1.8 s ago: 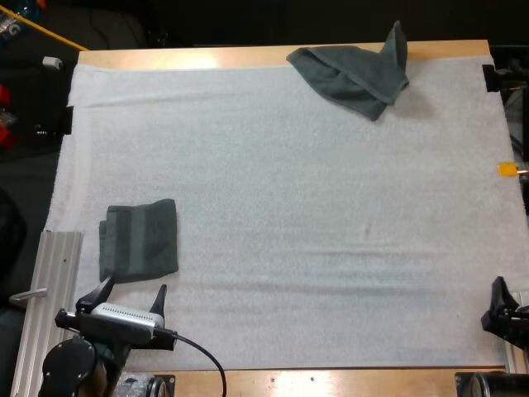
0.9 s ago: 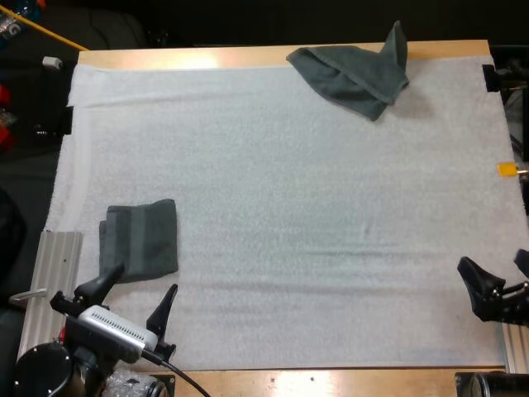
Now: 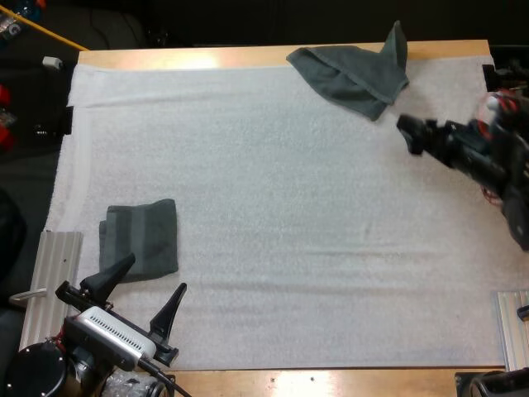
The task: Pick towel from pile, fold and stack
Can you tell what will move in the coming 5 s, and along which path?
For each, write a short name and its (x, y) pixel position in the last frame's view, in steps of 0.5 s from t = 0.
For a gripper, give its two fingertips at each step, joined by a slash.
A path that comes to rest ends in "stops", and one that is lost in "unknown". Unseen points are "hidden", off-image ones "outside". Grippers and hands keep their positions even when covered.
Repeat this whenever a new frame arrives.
dark grey towel: (357, 77) (357, 77) (357, 77) (357, 77) (357, 77) (360, 78) (362, 85) (360, 116) (336, 182) (311, 233) (312, 234)
robot's left gripper: (135, 263)/(180, 288) (135, 263)/(180, 288) (135, 263)/(180, 288) (135, 264)/(180, 288) (136, 264)/(180, 288) (136, 264)/(180, 288) (136, 264)/(180, 288) (136, 264)/(181, 289) (141, 266)/(184, 292) (141, 266)/(184, 292) (148, 277)/(189, 303)
robot's right gripper: (405, 120)/(453, 113) (394, 81)/(440, 86) (384, 81)/(425, 89) (375, 84)/(406, 92) (384, 93)/(389, 94) (386, 80)/(387, 80) (382, 58)/(383, 58) (376, 102)/(378, 101) (324, 159)/(325, 158) (350, 220)/(388, 195) (378, 243)/(415, 218)

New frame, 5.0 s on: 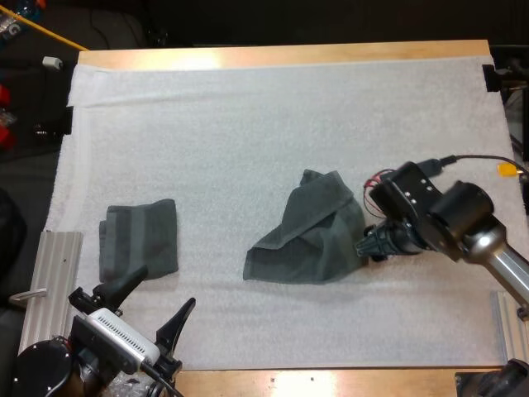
dark grey towel: (312, 234) (312, 234) (312, 234) (312, 234) (312, 234) (312, 234) (337, 238) (337, 246) stops
robot's left gripper: (148, 277)/(189, 303) (155, 284)/(194, 313) (166, 277)/(203, 303) (172, 272)/(209, 295) (178, 266)/(214, 287) (181, 268)/(217, 287) (182, 265)/(218, 285) (185, 265)/(220, 286) (195, 271)/(228, 296) (206, 273)/(238, 298) (212, 274)/(242, 298)
robot's right gripper: (378, 243)/(415, 218) (396, 260)/(438, 240) (397, 264)/(439, 251) (375, 266)/(405, 258) (358, 259)/(379, 255) (366, 253)/(366, 253) (396, 250)/(396, 250) (371, 279)/(408, 261) (402, 271)/(440, 260) (411, 274)/(428, 271) (396, 274)/(412, 272)

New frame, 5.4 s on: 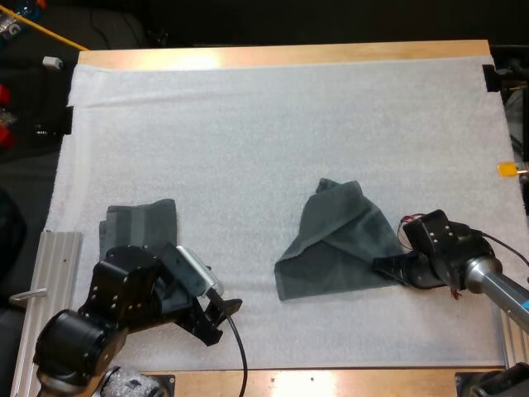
dark grey towel: (337, 246) (345, 247) (347, 247) (349, 247) (349, 247) (352, 246) (356, 245) (358, 246) (359, 246) (360, 246) (363, 243)
robot's left gripper: (213, 273)/(243, 297) (260, 281)/(283, 309) (287, 285)/(309, 314) (304, 281)/(323, 305) (303, 290)/(315, 305) (314, 277)/(317, 281) (311, 271)/(322, 286) (314, 297)/(326, 317) (319, 302)/(326, 313) (323, 306)/(323, 307) (316, 288)/(317, 289)
robot's right gripper: (404, 273)/(410, 272) (419, 269)/(420, 269) (420, 272)/(422, 272) (421, 274)/(423, 274) (421, 274)/(423, 274) (423, 273)/(424, 273) (424, 253)/(425, 253) stops

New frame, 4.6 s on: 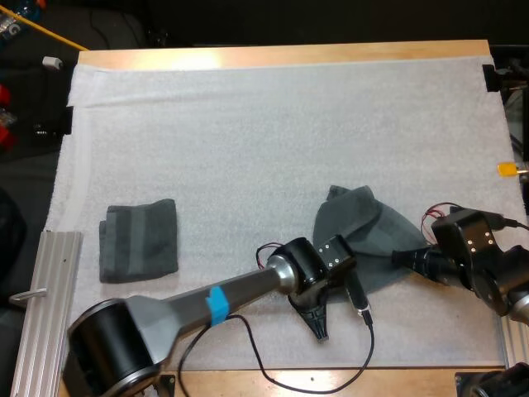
dark grey towel: (360, 246) (364, 242) (350, 250) (353, 273) (344, 272) (329, 244) (325, 233) (321, 228) stops
robot's left gripper: (323, 305)/(323, 306) (309, 282)/(310, 283) (285, 275)/(286, 276) (269, 276)/(270, 277) (278, 250)/(279, 251) (265, 183)/(266, 184) (262, 170)/(263, 170) (242, 154)/(274, 167) (231, 158)/(264, 171) (209, 180)/(245, 194) (192, 233)/(228, 247)
robot's right gripper: (425, 256)/(427, 255) (427, 245)/(429, 244) (436, 251)/(437, 251) (440, 277)/(441, 277) (419, 249)/(421, 249) (370, 191)/(372, 191) (360, 168)/(361, 168) (344, 134)/(367, 145) (349, 136)/(377, 136) (378, 167)/(411, 160) (401, 220)/(436, 211)

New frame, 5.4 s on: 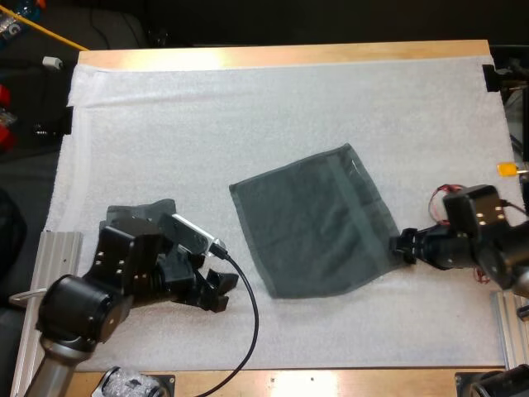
dark grey towel: (318, 225) (318, 225) (319, 226) (322, 228) (326, 230) (326, 230) (327, 230) (328, 233) (329, 235) stops
robot's left gripper: (208, 261)/(240, 273) (213, 279)/(243, 289) (214, 278)/(244, 287) (216, 274)/(245, 288) (259, 288)/(285, 304) (277, 295)/(303, 304) (297, 284)/(313, 287) (297, 286)/(312, 290) (312, 307)/(324, 306) (302, 323)/(317, 329) (308, 311)/(313, 314)
robot's right gripper: (397, 248)/(430, 241) (394, 254)/(418, 251) (401, 261)/(419, 259) (421, 272)/(422, 271) stops

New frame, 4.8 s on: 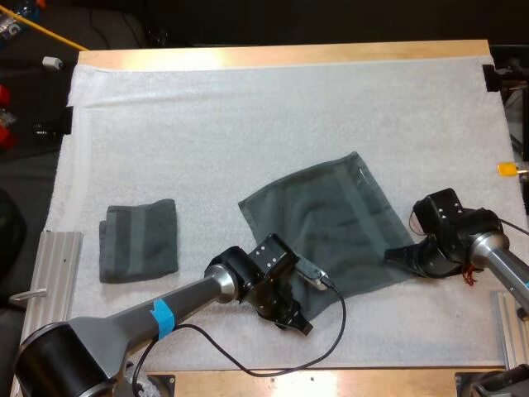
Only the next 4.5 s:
dark grey towel: (330, 237) (330, 237) (335, 244) (351, 268) (355, 291) (332, 269) (324, 229) (322, 221) (320, 218) (318, 213)
robot's left gripper: (298, 315)/(312, 322) (313, 310)/(313, 310) (311, 302)/(311, 302) (300, 300)/(300, 300) (280, 292)/(280, 292) (276, 231)/(276, 232) (268, 186)/(268, 186) (263, 171)/(263, 171) (262, 157)/(278, 158) (249, 141)/(270, 143)
robot's right gripper: (423, 268)/(424, 268) (423, 269)/(425, 269) (431, 262)/(432, 262) (430, 253)/(432, 253) (429, 269)/(431, 269) (391, 215)/(392, 215) (390, 172)/(392, 172) (379, 156)/(380, 156) (348, 119)/(371, 124) (355, 111)/(383, 108)

